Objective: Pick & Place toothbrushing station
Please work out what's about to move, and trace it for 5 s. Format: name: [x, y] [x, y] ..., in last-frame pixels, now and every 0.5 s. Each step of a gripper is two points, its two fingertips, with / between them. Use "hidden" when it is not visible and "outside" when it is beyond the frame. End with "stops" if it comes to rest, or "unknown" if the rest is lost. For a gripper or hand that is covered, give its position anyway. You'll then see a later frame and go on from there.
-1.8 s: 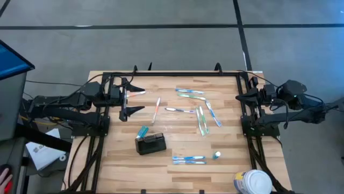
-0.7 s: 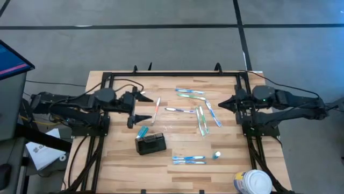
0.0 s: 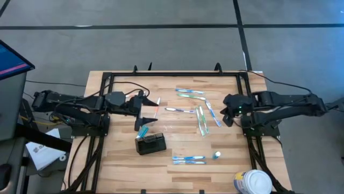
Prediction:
blue wrapped toothbrush: [213, 114] [213, 114] [213, 114] [213, 114] [213, 114] [213, 114] [212, 114] [209, 113] [202, 110] [193, 109] [186, 109]
robot's left gripper: [158, 106]/[158, 119] [160, 109]/[160, 119] [160, 113]/[159, 123] [160, 114]/[159, 124] [160, 114]/[159, 124] [160, 114]/[159, 124] [160, 114]/[159, 124] [160, 114]/[159, 124] [160, 112]/[160, 123] [161, 110]/[162, 121] [172, 117]/[172, 126]
robot's right gripper: [220, 112]/[220, 112] [223, 117]/[224, 117] [222, 123]/[225, 119] [223, 125]/[228, 120] [220, 126]/[225, 121] [218, 128]/[223, 123] [220, 126]/[221, 124] [221, 125]/[221, 125] [214, 123]/[214, 123] [204, 122]/[204, 122] [195, 123]/[195, 123]

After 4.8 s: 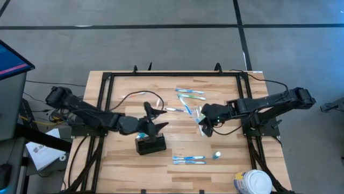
blue wrapped toothbrush: [188, 109] [184, 109] [180, 108] [178, 112] [177, 112] [176, 112] [176, 115] [174, 116] [173, 115] [169, 113] [163, 110]
robot's left gripper: [167, 112]/[168, 122] [176, 118]/[175, 125] [177, 118]/[176, 122] [179, 119]/[178, 121] [179, 118]/[178, 121] [179, 118]/[178, 121] [179, 121]/[179, 122] [178, 120]/[178, 120] [177, 118]/[177, 119] [173, 117]/[173, 117] [166, 111]/[166, 111]
robot's right gripper: [199, 123]/[199, 123] [190, 122]/[190, 122] [187, 123]/[187, 123] [182, 131]/[182, 131] [183, 129]/[183, 129] [183, 132]/[183, 132] [183, 133]/[183, 133] [181, 134]/[181, 134] [181, 132]/[181, 131] [183, 135]/[182, 131] [184, 136]/[183, 131]

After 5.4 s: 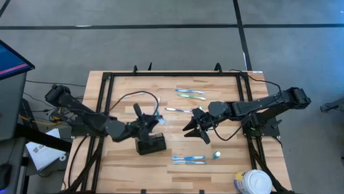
blue wrapped toothbrush: [159, 115] [151, 127] [144, 139] [140, 143] stops
robot's left gripper: [162, 116]/[162, 116] [153, 134]/[153, 134] [148, 143]/[147, 143] [141, 145]/[141, 146] [141, 145]/[141, 146] [141, 145]/[140, 146] [140, 145]/[140, 146] [140, 145]/[140, 146] [142, 145]/[141, 147] stops

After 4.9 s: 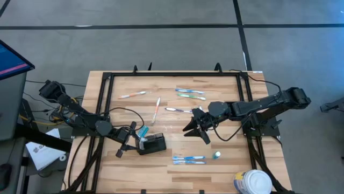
robot's left gripper: [144, 143]/[141, 150] [144, 145]/[141, 151] [143, 145]/[140, 151] [143, 145]/[141, 150] [143, 142]/[141, 147] [143, 141]/[142, 146] [142, 140]/[141, 145] [143, 134]/[142, 139] [141, 120]/[142, 125] [142, 106]/[144, 110] [138, 96]/[140, 99]

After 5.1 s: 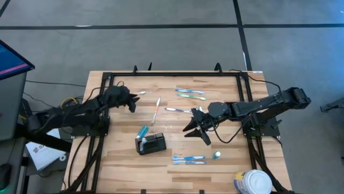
orange wrapped toothbrush: [133, 95] [133, 95] [133, 95] [133, 95] [133, 95] [133, 95] [132, 97] [133, 97] [136, 94] [137, 102] [138, 109]
robot's left gripper: [137, 96]/[140, 98] [138, 92]/[140, 95] [137, 94]/[139, 97] [137, 93]/[138, 97] [137, 93]/[138, 96] [138, 94]/[139, 97] [138, 95]/[138, 96] [137, 96]/[137, 97] [142, 93]/[142, 94] [142, 101]/[142, 101] [143, 110]/[143, 110]

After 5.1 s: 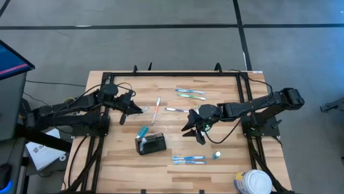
orange wrapped toothbrush: [138, 111] [136, 119] [134, 126] [135, 133] [137, 139] [137, 143] [135, 143] [133, 144] [132, 144] [134, 145] [137, 147]
robot's left gripper: [143, 112]/[143, 112] [141, 121]/[141, 121] [139, 129]/[139, 129] [140, 134]/[140, 134] [142, 141]/[142, 141] [141, 146]/[140, 146] [139, 146]/[138, 146] [136, 145]/[135, 145] [134, 147]/[134, 147] [137, 147]/[136, 147] [139, 148]/[139, 148]

